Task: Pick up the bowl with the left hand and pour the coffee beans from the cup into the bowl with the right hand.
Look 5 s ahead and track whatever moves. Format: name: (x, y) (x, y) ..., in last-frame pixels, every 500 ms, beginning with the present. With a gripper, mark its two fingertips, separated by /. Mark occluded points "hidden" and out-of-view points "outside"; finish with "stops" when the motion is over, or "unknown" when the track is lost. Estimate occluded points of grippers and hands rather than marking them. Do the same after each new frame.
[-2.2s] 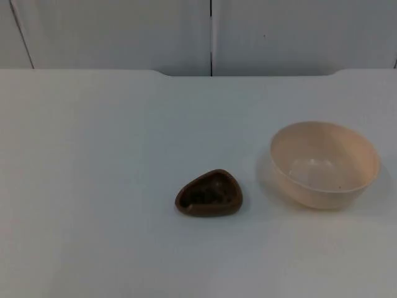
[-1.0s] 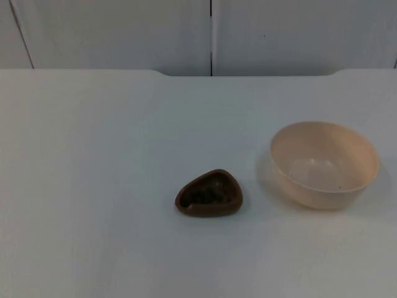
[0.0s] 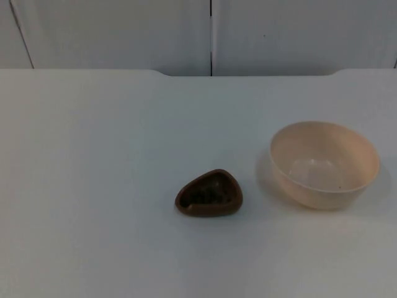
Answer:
robot's left gripper: outside outside outside outside outside (191, 43)/(261, 36) (225, 103)/(291, 103) (224, 141)/(285, 137) (236, 157)/(296, 151) (240, 168)/(298, 161) (248, 170)/(303, 161)

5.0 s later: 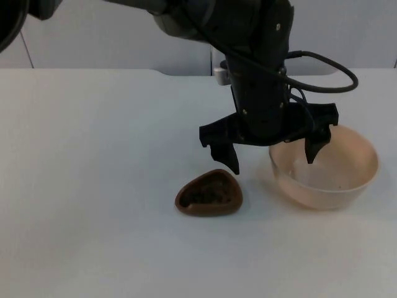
beige bowl: (324, 165) (324, 165) (324, 165) (324, 165) (325, 160) (326, 147) (320, 148) (313, 148) (214, 151) (102, 184) (110, 198)
robot's left gripper: (248, 170)/(303, 161) (254, 168)/(300, 160) (262, 166)/(293, 161) (263, 169)/(291, 165) (275, 163)/(276, 163) (270, 139)/(271, 139) (259, 146)/(260, 146) (254, 132)/(255, 132) (157, 135)/(158, 134) (37, 187)/(38, 187) (31, 197)/(32, 197)

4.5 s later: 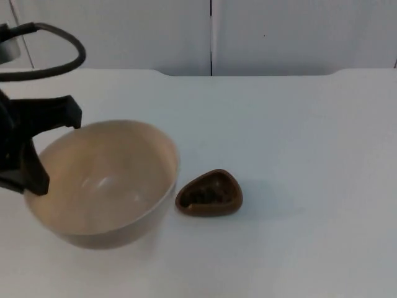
beige bowl: (102, 184) (110, 198) (118, 211) (124, 221) (125, 219) (126, 218) (127, 217) (127, 216) (128, 214) stops
robot's left gripper: (37, 187)/(38, 187) (31, 197)/(32, 197) (37, 197)/(38, 197) (60, 208)/(61, 208) (61, 206)/(62, 206) (62, 205)/(63, 205) (63, 203)/(64, 203) (63, 203)/(64, 203) stops
robot's right gripper: outside outside outside outside outside outside (277, 43)/(338, 34) (218, 91)/(278, 74) (217, 113)/(273, 98) (209, 151)/(262, 135) (214, 172)/(262, 157)

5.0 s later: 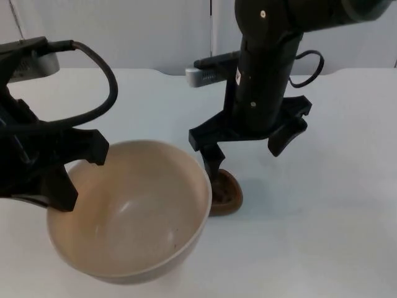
beige bowl: (130, 212) (130, 211) (131, 211) (132, 211) (132, 210) (130, 206) (129, 207) (135, 203) (144, 188) (155, 180) (167, 179)
brown triangular cup: (209, 193) (209, 193) (209, 193) (211, 191) (217, 176) (256, 122) (289, 53) (295, 17) (266, 22) (253, 23) (248, 28)
coffee beans: (205, 197) (205, 197) (205, 197) (206, 195) (212, 180) (249, 125) (280, 56) (285, 19) (254, 28) (239, 32) (233, 40)
robot's left gripper: (65, 200)/(66, 200) (66, 200)/(67, 200) (66, 200)/(67, 200) (67, 200)/(68, 200) (68, 200)/(69, 200) (67, 195)/(68, 195) (66, 196)/(67, 196) (72, 182)/(73, 182) (81, 191)/(82, 191) (97, 172)/(98, 172) (110, 170)/(111, 169)
robot's right gripper: (214, 172)/(262, 157) (214, 185)/(251, 173) (215, 191)/(245, 182) (227, 187)/(232, 185) (233, 171)/(238, 169) (269, 119)/(275, 117) (310, 42)/(316, 40) (321, 4)/(327, 2) (283, 14)/(290, 11) (267, 8)/(274, 3) (269, 3)/outside

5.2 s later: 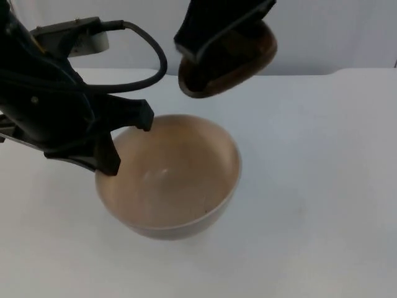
brown triangular cup: (228, 53) (219, 29) (210, 7) (200, 4) (194, 6) (189, 5) (185, 4) (182, 6) (178, 8) (184, 9) (225, 19)
coffee beans: (214, 67) (200, 50) (189, 35) (185, 27) (179, 71) (170, 148) (163, 210) (165, 212) (166, 214) stops
robot's right gripper: (241, 27)/(246, 21) outside outside outside outside outside outside outside outside outside outside

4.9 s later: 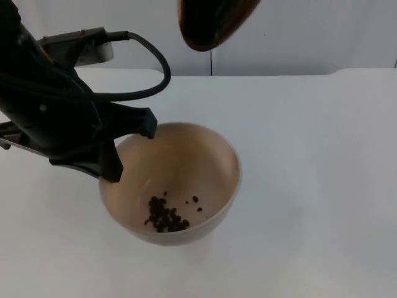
beige bowl: (170, 184) (171, 183) (171, 183) (168, 172) (155, 160) (143, 168) (145, 167) (147, 166) stops
brown triangular cup: (221, 6) (239, 73) (238, 87) (250, 92) (282, 79) (311, 95) (321, 140) (327, 177) (324, 210) (320, 223) (320, 224)
coffee beans: (167, 215) (168, 215) (168, 215) (166, 202) (152, 187) (143, 191) (145, 190) (147, 188) stops
robot's left gripper: (114, 175)/(115, 175) (115, 175)/(116, 175) (115, 175)/(116, 175) (119, 168)/(120, 168) (94, 157)/(94, 156) (100, 168)/(101, 168) (102, 167)/(103, 166) (105, 166)/(105, 166) (105, 166)/(106, 166) (105, 166)/(105, 166) (88, 171)/(122, 166)
robot's right gripper: outside (252, 50)/(257, 44) (250, 84)/(256, 80) (258, 82)/(263, 79) (295, 73)/(300, 70) (329, 91)/(335, 89) (338, 139)/(344, 137) (351, 168)/(357, 166) (346, 210)/(351, 208) (341, 215)/(346, 214) (341, 216)/(347, 214)

